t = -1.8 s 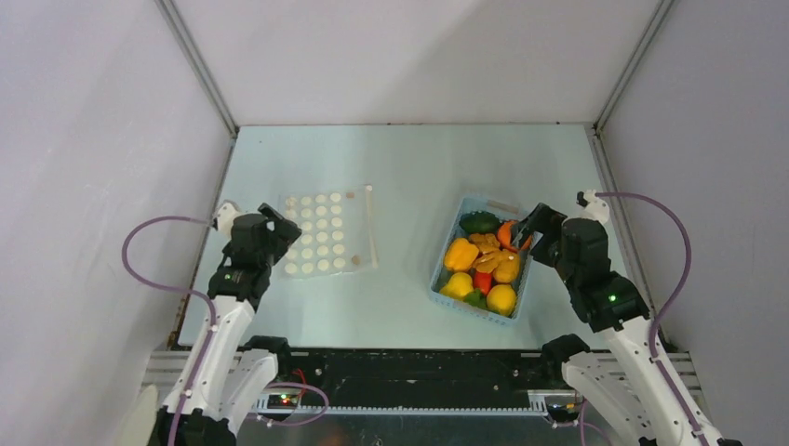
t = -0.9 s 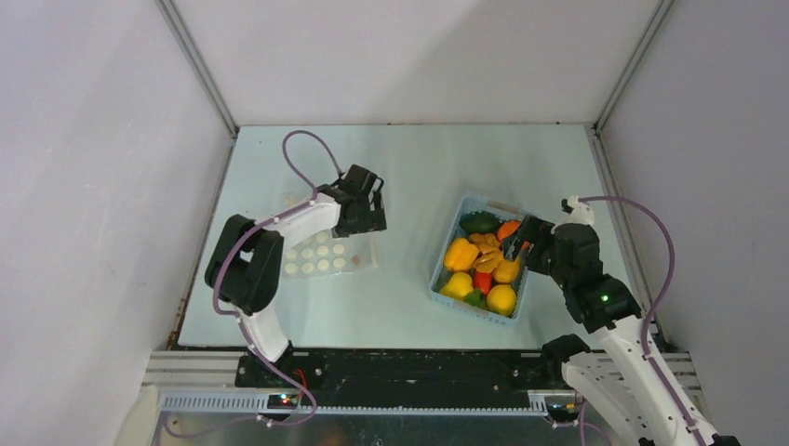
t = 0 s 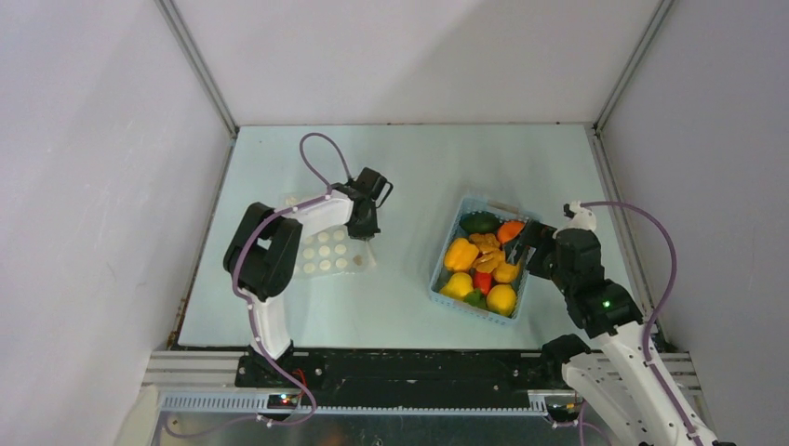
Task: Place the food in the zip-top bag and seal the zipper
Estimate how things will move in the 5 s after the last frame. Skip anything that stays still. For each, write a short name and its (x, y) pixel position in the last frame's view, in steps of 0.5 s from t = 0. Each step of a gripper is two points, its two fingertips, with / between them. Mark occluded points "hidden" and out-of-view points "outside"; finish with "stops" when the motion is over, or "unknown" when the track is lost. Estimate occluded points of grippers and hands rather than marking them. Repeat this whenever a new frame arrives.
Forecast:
clear dotted zip-top bag: (328, 232) (348, 232) (366, 234) (369, 238) (372, 243) (372, 255) (369, 268) (373, 237) (368, 228) (373, 227) (377, 227)
robot's left gripper: (368, 238)/(368, 238) (376, 239)/(376, 239) (390, 258)/(390, 258) (395, 264)/(395, 264) (396, 266)/(396, 266) (394, 266)/(394, 266) (399, 272)/(399, 272) (376, 245)/(376, 245) (332, 227)/(332, 227) (351, 230)/(351, 230) (365, 232)/(365, 232)
robot's right gripper: (506, 244)/(540, 254) (490, 244)/(521, 251) (430, 252)/(458, 250) (407, 237)/(439, 237) (399, 239)/(431, 239) (411, 245)/(438, 245) (400, 240)/(425, 243) (403, 242)/(403, 242) (408, 242)/(408, 242) (388, 241)/(407, 236) (405, 222)/(437, 215)

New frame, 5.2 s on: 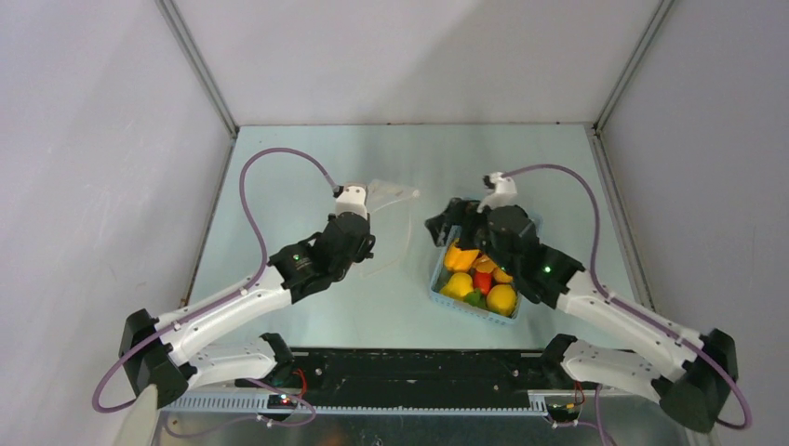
clear dotted zip-top bag: (377, 227) (377, 227) (377, 228) (378, 229) (378, 229) (379, 230) (380, 231) (386, 236) (392, 244) (384, 252) (383, 245)
orange-yellow bell pepper: (461, 255) (461, 255) (460, 256) (460, 256) (460, 257) (464, 255) (471, 249) (433, 243) (401, 252) (383, 257) (362, 257)
robot's left gripper: (366, 232)/(366, 232) (366, 232)/(366, 232) (367, 233)/(367, 233) (369, 234)/(369, 234) (369, 234)/(369, 234) (369, 235)/(369, 235) (371, 236)/(371, 236) (376, 239)/(376, 239) (385, 242)/(385, 242) (386, 242)/(386, 242) (378, 235)/(378, 235)
robot's right gripper: (427, 221)/(459, 220) (457, 239)/(487, 251) (451, 242)/(479, 257) (450, 242)/(478, 258) (452, 244)/(477, 257) (458, 249)/(480, 259) (472, 232)/(495, 241) (423, 235)/(444, 232) (397, 245)/(417, 239) (398, 241)/(425, 237) (433, 235)/(463, 234)

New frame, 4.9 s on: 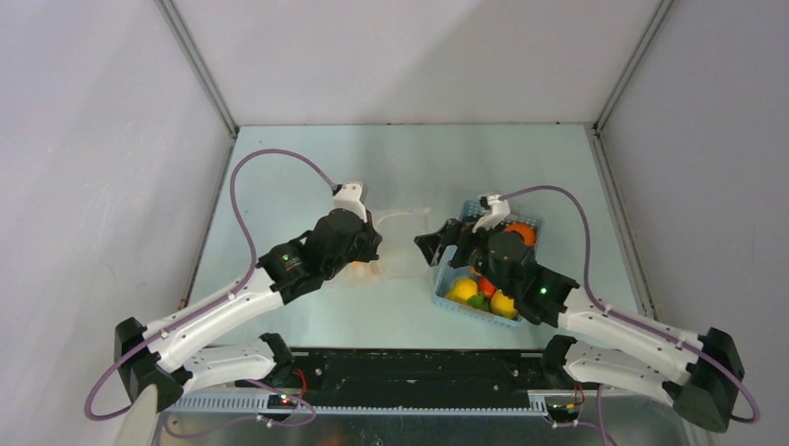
yellow pear: (462, 290) (462, 290) (462, 290) (461, 290) (460, 291) (463, 285) (469, 271) (460, 249) (424, 252) (395, 254) (384, 254)
robot's right gripper: (418, 237)/(447, 233) (460, 262)/(492, 262) (453, 283)/(481, 279) (451, 288)/(475, 283) (452, 286)/(468, 283) (454, 277)/(472, 274) (474, 256)/(494, 256) (461, 234)/(481, 233) (410, 232)/(430, 228) (396, 230)/(429, 224) (433, 226)/(469, 225)

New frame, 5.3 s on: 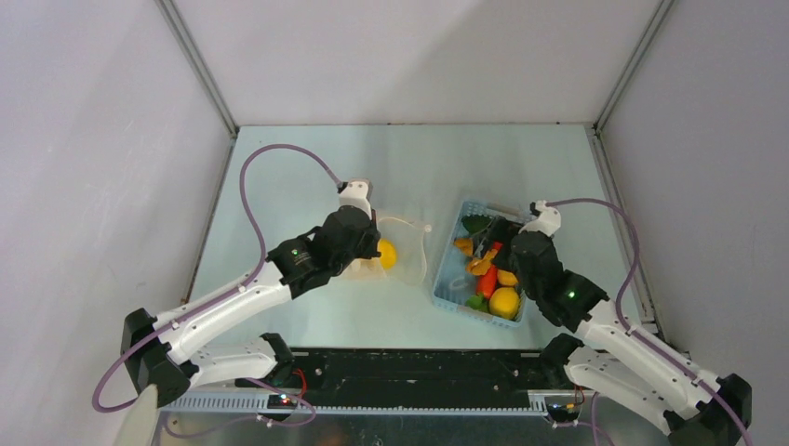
knobbly orange-brown food piece: (475, 256) (470, 256) (466, 255) (462, 257) (462, 258) (462, 259) (463, 257) (463, 256) (457, 254) (436, 258) (413, 263)
dark green avocado: (480, 225) (476, 224) (472, 223) (470, 223) (469, 222) (468, 222) (467, 222) (465, 222) (464, 222) (464, 223) hidden
robot's right gripper: (474, 236)/(506, 245) (479, 244)/(509, 256) (464, 248)/(493, 257) (452, 247)/(479, 251) (453, 246)/(480, 248) (451, 240)/(474, 241) (449, 251)/(467, 251) (458, 243)/(458, 243) (471, 238)/(471, 238) (428, 249)/(429, 249) (411, 240)/(411, 240)

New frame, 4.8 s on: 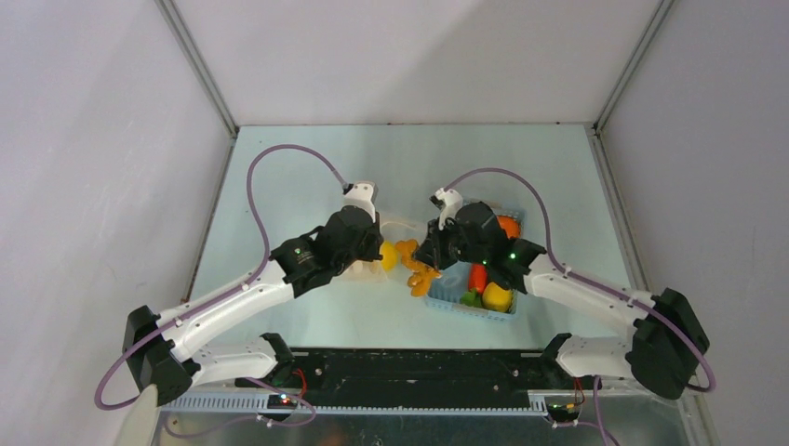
knobbly orange-brown food piece: (417, 267) (409, 259) (402, 250) (407, 251) (412, 251) (405, 251) (387, 260) (371, 267) (367, 265) (364, 264) (361, 262)
robot's left gripper: (382, 238)/(382, 238) (387, 242)/(387, 242) (389, 244)/(389, 244) (389, 244)/(389, 244) (391, 245)/(391, 245) (398, 248)/(398, 248) (397, 246)/(397, 246) (389, 243)/(389, 243) (373, 229)/(373, 229) (364, 226)/(364, 226) (365, 227)/(365, 227)
robot's right gripper: (416, 254)/(416, 253) (407, 232)/(407, 232) (405, 234)/(405, 234) (415, 236)/(416, 236) (413, 237)/(413, 237) (412, 232)/(412, 232) (393, 240)/(398, 242) (382, 243)/(407, 245) (413, 234)/(443, 220) (455, 236)/(483, 217) (460, 243)/(479, 216)

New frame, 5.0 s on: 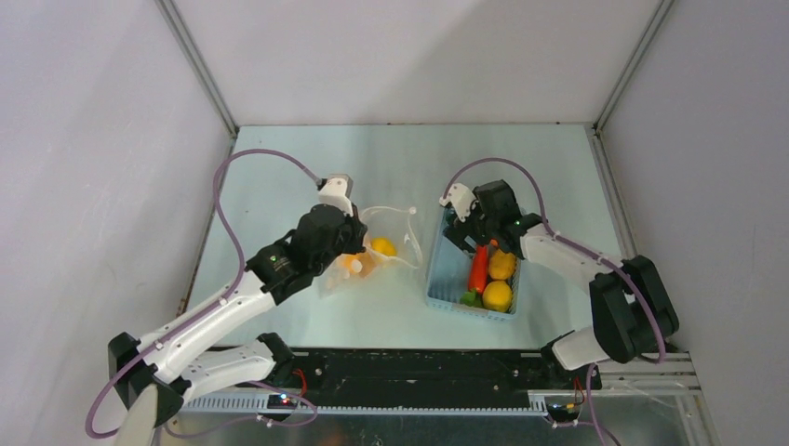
dark green avocado: (462, 224) (461, 226) (461, 228) (460, 229) (460, 229) (466, 227) (459, 234) (425, 248) (400, 246) (399, 235) hidden
robot's left gripper: (365, 226)/(365, 226) (366, 228)/(366, 228) (366, 227)/(366, 227) (365, 227)/(365, 227) (365, 227)/(365, 227) (366, 228)/(366, 228) (368, 229)/(368, 229) (374, 231)/(374, 231) (378, 235)/(378, 235) (381, 237)/(381, 237) (385, 239)/(385, 239)
robot's right gripper: (460, 243)/(479, 216) (457, 241)/(474, 214) (456, 242)/(472, 215) (460, 242)/(473, 220) (466, 241)/(477, 225) (468, 245)/(484, 234) (457, 250)/(473, 238) (422, 275)/(431, 258) (399, 261)/(411, 248) (393, 244)/(409, 238) (383, 229)/(402, 232)

